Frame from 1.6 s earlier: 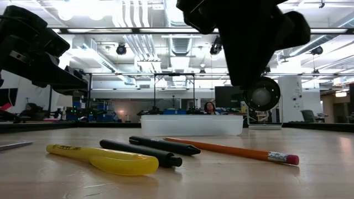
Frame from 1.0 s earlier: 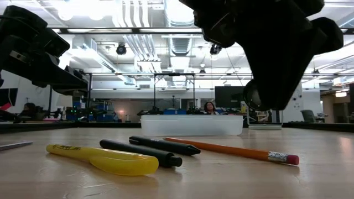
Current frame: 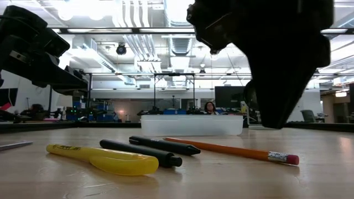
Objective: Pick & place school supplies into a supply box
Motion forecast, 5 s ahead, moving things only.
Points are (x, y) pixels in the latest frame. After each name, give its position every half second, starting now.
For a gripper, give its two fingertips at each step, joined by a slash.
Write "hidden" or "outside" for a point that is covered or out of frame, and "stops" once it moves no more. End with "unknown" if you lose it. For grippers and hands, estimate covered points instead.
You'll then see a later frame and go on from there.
orange pencil: (231, 149) (231, 150) (231, 150) (228, 151) (231, 146) (225, 136) (205, 119) (180, 87) (163, 65) (165, 69) (175, 76)
robot's right gripper: (266, 124)/(269, 125) (276, 150)/(279, 150) (290, 173)/(293, 171) (302, 184)/(303, 184) (290, 157)/(290, 157) (282, 145)/(282, 145) (256, 122)/(256, 122) (234, 103)/(234, 103) (212, 83)/(212, 83) (214, 82)/(214, 82) (222, 84)/(222, 84)

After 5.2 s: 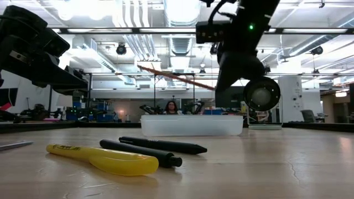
orange pencil: (180, 79) (181, 91) (184, 99) (186, 101) (188, 103) (189, 112) (189, 122) (190, 130) stops
robot's right gripper: (218, 91)/(218, 91) (218, 103)/(218, 103) (221, 109)/(221, 109) (222, 110)/(222, 110) (224, 112)/(224, 112) (224, 114)/(224, 112) (212, 104)/(213, 102) (179, 72)/(176, 74) (209, 26)/(205, 31) (240, 18)/(236, 22) (263, 5)/(257, 10)

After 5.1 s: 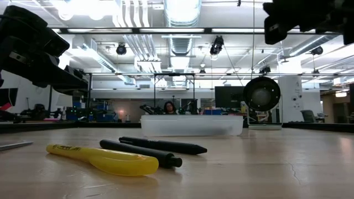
robot's left gripper: (84, 89)/(79, 87) (84, 89)/(79, 87) (84, 89)/(79, 87) (84, 89)/(79, 87) (85, 89)/(79, 86) (88, 82)/(83, 80) (93, 68)/(88, 66) (93, 76)/(88, 74) (100, 78)/(94, 77) (116, 87)/(110, 87) (125, 101)/(119, 102)
robot's right gripper: (268, 2)/(261, 7) outside/(284, 1) outside/(296, 1) (310, 8)/(303, 12) (311, 29)/(303, 32) (310, 32)/(303, 34) (293, 31)/(289, 36) (294, 44)/(289, 46) stops

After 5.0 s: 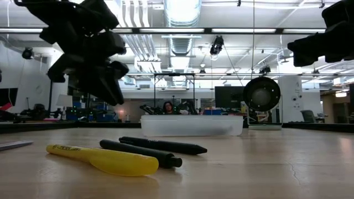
robot's left gripper: (125, 101)/(119, 102) (125, 100)/(120, 101) (118, 97)/(111, 99) (114, 97)/(106, 100) (127, 100)/(118, 103) (133, 97)/(123, 100) (133, 103)/(122, 107) (153, 103)/(143, 108) (158, 109)/(148, 114) (154, 114)/(144, 118) (150, 121)/(139, 125)

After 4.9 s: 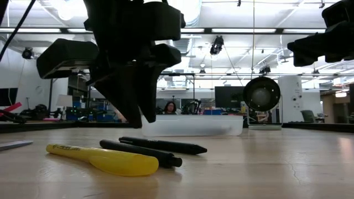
black retractable pen: (163, 145) (163, 145) (163, 146) (163, 146) (163, 146) (170, 143) (185, 136) (192, 140) stops
robot's left gripper: (151, 120)/(141, 124) (149, 128)/(138, 132) (148, 136)/(137, 141) (146, 142)/(136, 146) (141, 146)/(137, 147) (140, 145)/(139, 145) (164, 132)/(163, 132) (173, 123)/(173, 123) (177, 110)/(176, 111) (177, 108)/(167, 110) (177, 127)/(168, 130)

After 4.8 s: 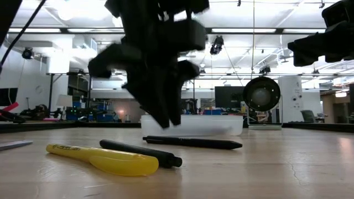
robot's left gripper: (176, 124)/(168, 127) (173, 132)/(164, 135) (168, 141)/(159, 144) (159, 144)/(149, 146) (153, 145)/(151, 145) (159, 139)/(159, 139) (159, 136)/(159, 136) (170, 125)/(162, 127) (184, 128)/(175, 130) (176, 133)/(167, 135) (168, 140)/(159, 142)

